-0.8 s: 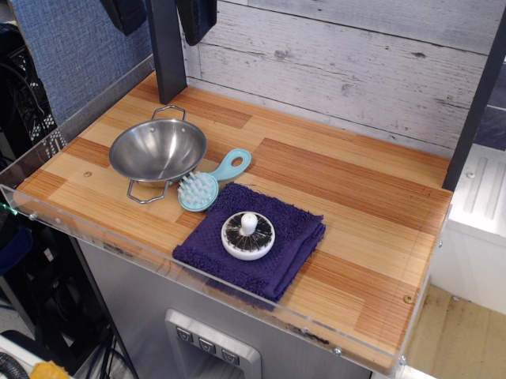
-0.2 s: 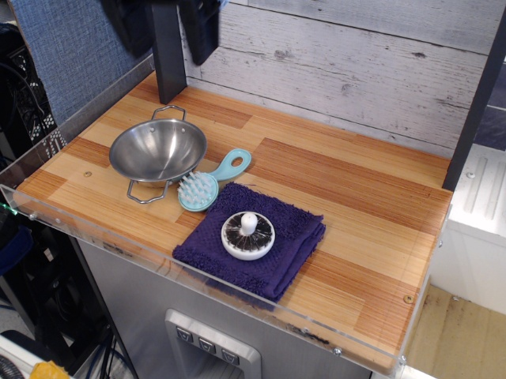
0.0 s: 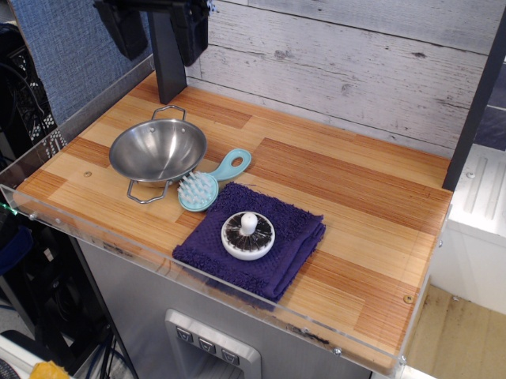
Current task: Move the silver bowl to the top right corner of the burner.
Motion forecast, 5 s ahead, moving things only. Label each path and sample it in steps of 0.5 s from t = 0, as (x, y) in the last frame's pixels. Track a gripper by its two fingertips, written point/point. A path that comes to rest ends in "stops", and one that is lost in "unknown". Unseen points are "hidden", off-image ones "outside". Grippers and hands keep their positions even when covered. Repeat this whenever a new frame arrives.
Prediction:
silver bowl with handles: (158, 151) (158, 151) (158, 151) (158, 151) (158, 151) (151, 151) (137, 134) (127, 92) (215, 88) (294, 142) (315, 165)
light blue brush: (212, 182) (212, 182) (212, 182) (212, 182) (212, 182) (193, 193) (182, 200) stops
black robot gripper: (133, 58)/(189, 65) (147, 92)/(199, 101) (161, 126)/(209, 136) (169, 158)/(215, 170) (172, 163)/(214, 176) (170, 166)/(197, 181) (160, 146)/(177, 161) (152, 92)/(169, 105) (243, 91)/(258, 105) (320, 152)/(333, 166) (340, 178)/(352, 192)

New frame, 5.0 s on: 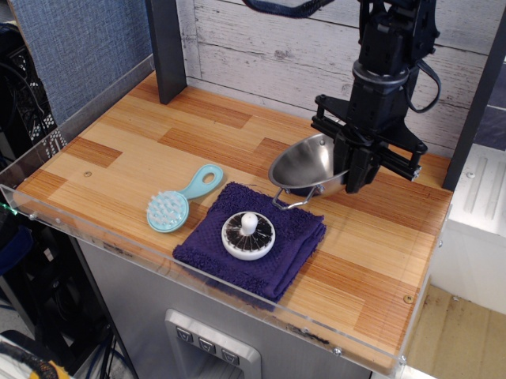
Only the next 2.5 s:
silver bowl with handles: (315, 165) (323, 169) (332, 172) (336, 173) stops
black robot gripper: (340, 178)/(352, 192) (344, 183)/(361, 197) (347, 188)/(370, 203) (331, 145)/(364, 154) (301, 71)/(346, 68) (277, 11)/(332, 0)

